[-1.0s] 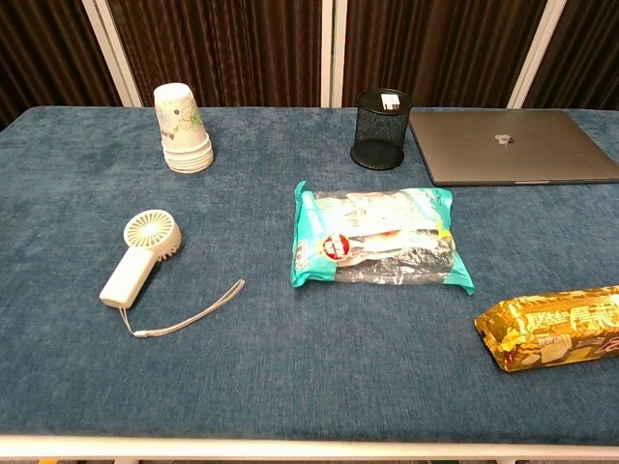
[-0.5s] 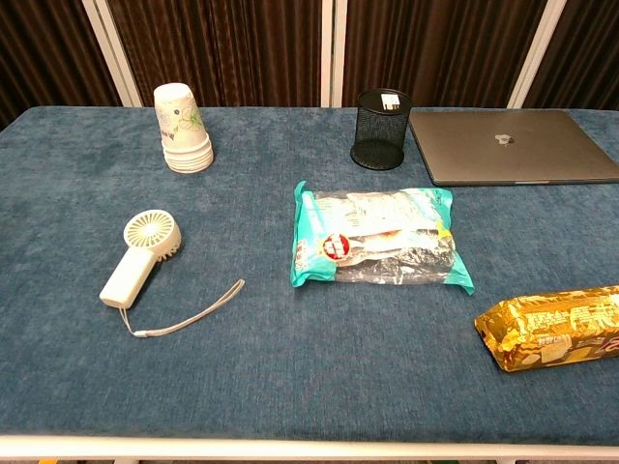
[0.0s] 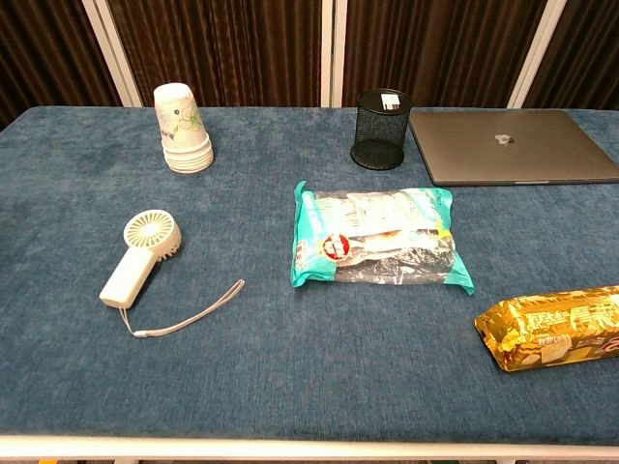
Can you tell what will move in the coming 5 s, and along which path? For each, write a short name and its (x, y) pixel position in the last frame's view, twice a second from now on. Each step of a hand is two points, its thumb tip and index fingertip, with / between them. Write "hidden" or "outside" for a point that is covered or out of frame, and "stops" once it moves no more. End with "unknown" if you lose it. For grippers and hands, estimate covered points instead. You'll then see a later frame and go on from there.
left robot hand: outside outside (0, 234)/(13, 173) (0, 260)/(59, 201) (34, 283)/(101, 225) (63, 301)/(125, 248) (72, 301)/(132, 250) (76, 298)/(134, 249) (76, 299)/(132, 253) (78, 298)/(133, 253) (81, 296)/(135, 250)

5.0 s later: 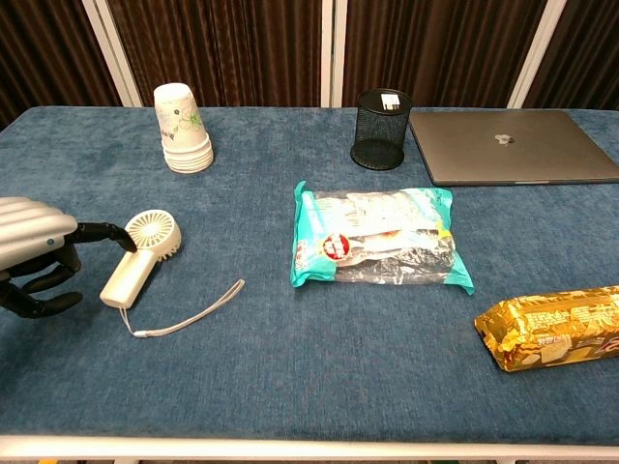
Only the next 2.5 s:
left robot hand: (81, 296)/(135, 250) (84, 298)/(139, 252) (80, 302)/(137, 254) (69, 268)/(123, 223) outside outside

